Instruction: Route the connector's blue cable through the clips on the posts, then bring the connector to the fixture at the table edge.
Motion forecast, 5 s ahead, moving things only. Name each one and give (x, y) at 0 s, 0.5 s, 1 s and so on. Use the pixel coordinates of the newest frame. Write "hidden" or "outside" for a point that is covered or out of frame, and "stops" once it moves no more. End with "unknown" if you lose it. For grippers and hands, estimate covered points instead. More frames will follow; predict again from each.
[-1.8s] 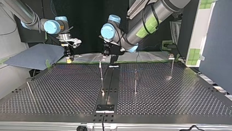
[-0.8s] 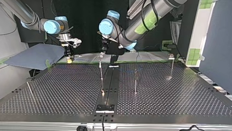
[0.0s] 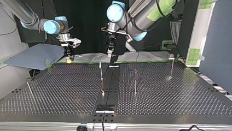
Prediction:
small connector plug: (71, 60) (71, 60) (71, 60) (71, 60) (69, 61) (64, 63) (52, 68) (38, 70) (31, 70) (27, 70) (28, 71)
thin blue cable: (120, 69) (120, 69) (120, 69) (120, 69) (119, 69) (117, 68) (111, 64) (105, 61) (102, 60) (100, 61) (100, 62)
robot's left gripper: (109, 55) (113, 53) (117, 49) (124, 43) (128, 37) (133, 29) (137, 22) (140, 21) (143, 23) stops
robot's right gripper: (70, 60) (70, 60) (70, 60) (70, 60) (70, 61) (65, 62) (53, 68) (38, 70) (32, 70) (27, 70) (28, 71)

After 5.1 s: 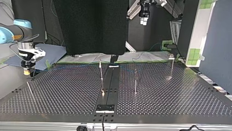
small connector plug: (29, 72) (28, 73) (28, 75) (28, 75) (29, 76) (29, 76) (30, 77) (30, 77) (31, 77) stops
robot's left gripper: (143, 24) (144, 25) (145, 25) (145, 26) (146, 26) stops
robot's right gripper: (29, 71) (28, 74) (28, 74) (29, 75) (29, 76) (29, 76) (30, 77) (30, 77) (31, 77) (31, 78) (32, 79)

